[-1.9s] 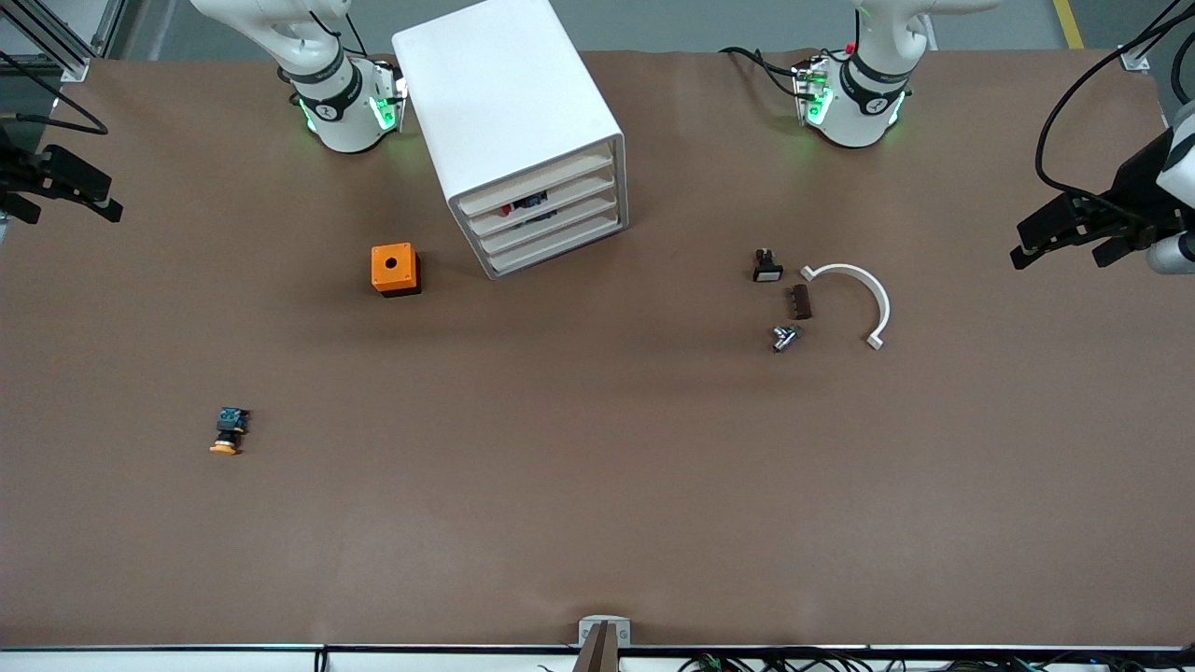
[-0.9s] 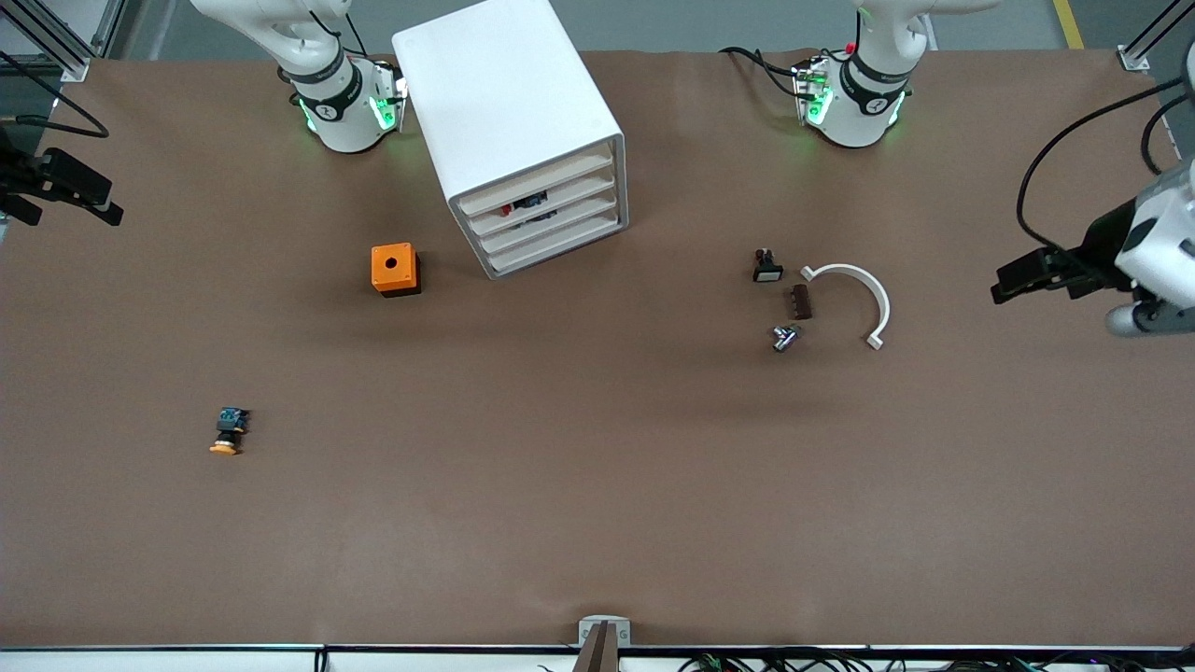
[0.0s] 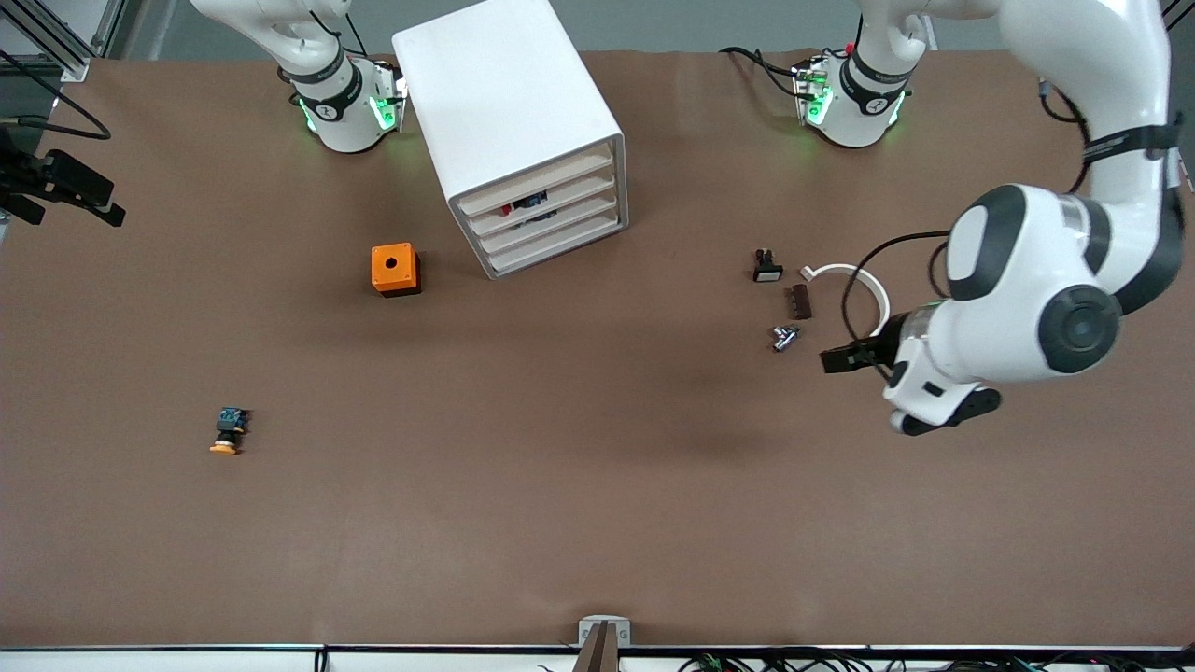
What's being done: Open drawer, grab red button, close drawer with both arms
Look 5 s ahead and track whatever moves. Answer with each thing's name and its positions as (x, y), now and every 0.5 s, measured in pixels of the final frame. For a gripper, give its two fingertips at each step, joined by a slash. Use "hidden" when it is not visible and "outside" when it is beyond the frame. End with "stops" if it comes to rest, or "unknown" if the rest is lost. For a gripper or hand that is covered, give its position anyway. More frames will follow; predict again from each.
white drawer: (517, 146) (517, 146) (517, 146) (517, 146) (517, 146) (517, 146) (518, 148) (529, 169) (549, 210) (556, 228) (556, 228)
red push button: (525, 200) (525, 200) (525, 200) (525, 200) (525, 200) (525, 200) (523, 202) (535, 220) (556, 262) (564, 280) (564, 280)
robot's left gripper: (825, 358)/(881, 340) (710, 352)/(745, 308) (653, 305)/(666, 256) (616, 248)/(620, 207) (596, 230)/(598, 207) (578, 193)/(578, 177) (577, 185)/(577, 180) (587, 202)/(587, 198) (613, 248)/(613, 244) (627, 270)/(627, 258) (637, 317)/(654, 274)
robot's right gripper: (44, 218)/(120, 220) (45, 218)/(120, 220) (43, 218)/(118, 220) (41, 218)/(117, 220) (37, 218)/(113, 220) (39, 220)/(114, 222) (42, 223)/(117, 225) (40, 226)/(115, 229) (73, 269)/(144, 273) (118, 274)/(185, 286) (227, 250)/(288, 273)

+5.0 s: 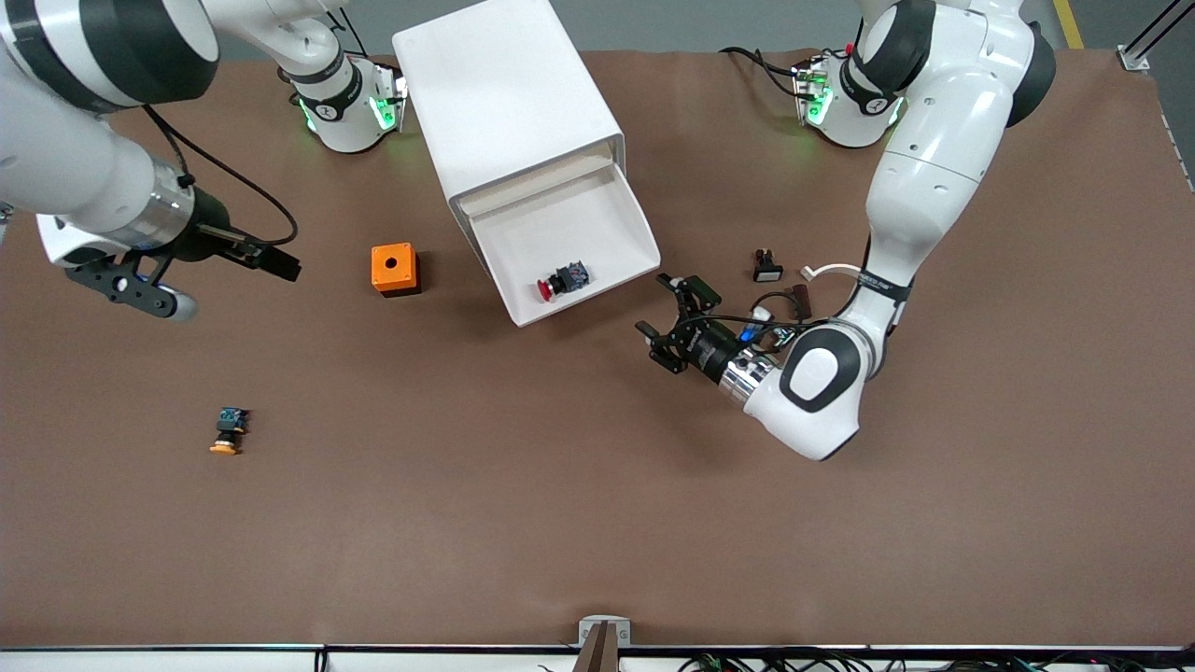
red push button: (564, 280) (564, 280) (564, 280) (564, 280) (564, 280) (564, 280) (564, 280) (564, 282) (561, 278) (555, 276) (497, 312)
robot's left gripper: (638, 320)/(656, 276) (671, 356)/(704, 313) (703, 415)/(739, 377) (715, 439)/(759, 408) (719, 440)/(768, 412) (701, 426)/(753, 401) (700, 424)/(752, 400) (696, 421)/(747, 397) stops
robot's right gripper: (233, 248)/(293, 272) (321, 229)/(376, 262) (437, 221)/(481, 259) (505, 233)/(541, 272) (534, 250)/(565, 289) (549, 264)/(575, 301) (559, 264)/(583, 296) (559, 257)/(582, 287) (560, 260)/(574, 278) (548, 263)/(564, 281) (494, 300)/(515, 314)

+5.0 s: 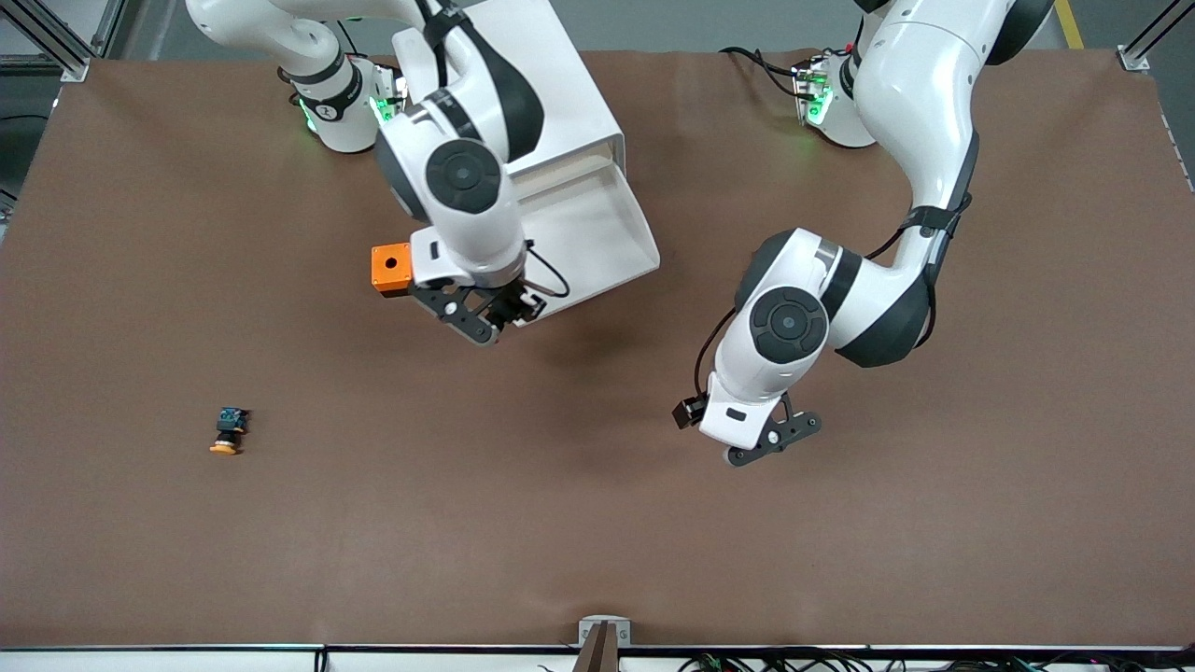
white drawer: (556, 228) (556, 228) (556, 228) (556, 227) (552, 220) (536, 188) (529, 172) (522, 156) (517, 146) stops
red push button: (502, 308) (418, 361) (362, 401) (316, 435) (309, 436) (277, 433) stops
robot's left gripper: (692, 419)/(744, 396) (670, 405)/(722, 385) (620, 369)/(672, 349) (590, 340)/(640, 321) (561, 308)/(609, 289) (536, 279)/(583, 259) (518, 257)/(564, 235) (505, 240)/(548, 215) (504, 248)/(547, 223) (554, 299)/(602, 267) (700, 289)/(756, 260)
robot's right gripper: (500, 298)/(520, 312) (412, 338)/(436, 348) (333, 396)/(357, 401) (311, 420)/(334, 424) (305, 421)/(327, 426) (267, 419)/(289, 423) (271, 414)/(292, 418) (271, 415)/(292, 419) (272, 421)/(292, 425) (259, 422)/(302, 429) (240, 416)/(291, 423)

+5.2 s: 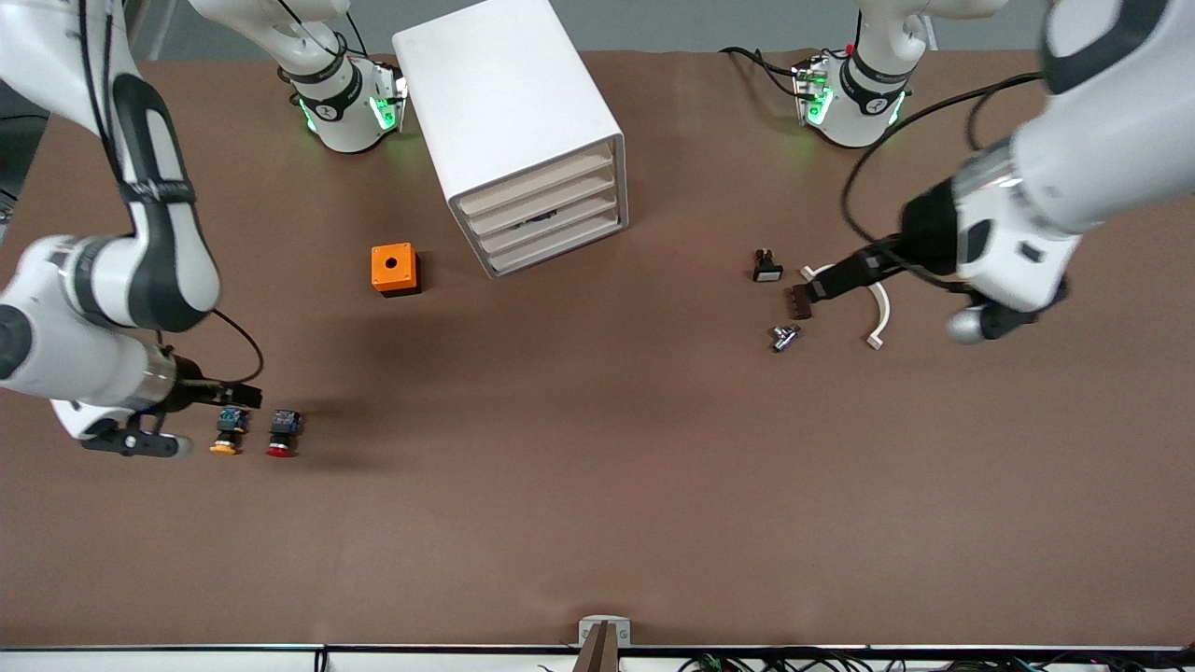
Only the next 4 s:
robot's left gripper: (810, 294)/(865, 270) (937, 289)/(996, 276) (945, 313)/(1006, 302) (963, 304)/(1024, 297) (968, 299)/(1029, 293) (1018, 253)/(1087, 248) (1047, 258)/(1122, 253) (1044, 302)/(1118, 296) (1048, 301)/(1126, 295)
robot's right gripper: (199, 396)/(254, 401) (124, 326)/(189, 330) (91, 306)/(161, 308) (50, 282)/(124, 286) (49, 251)/(122, 254) (51, 251)/(126, 250) (48, 241)/(123, 239) stops

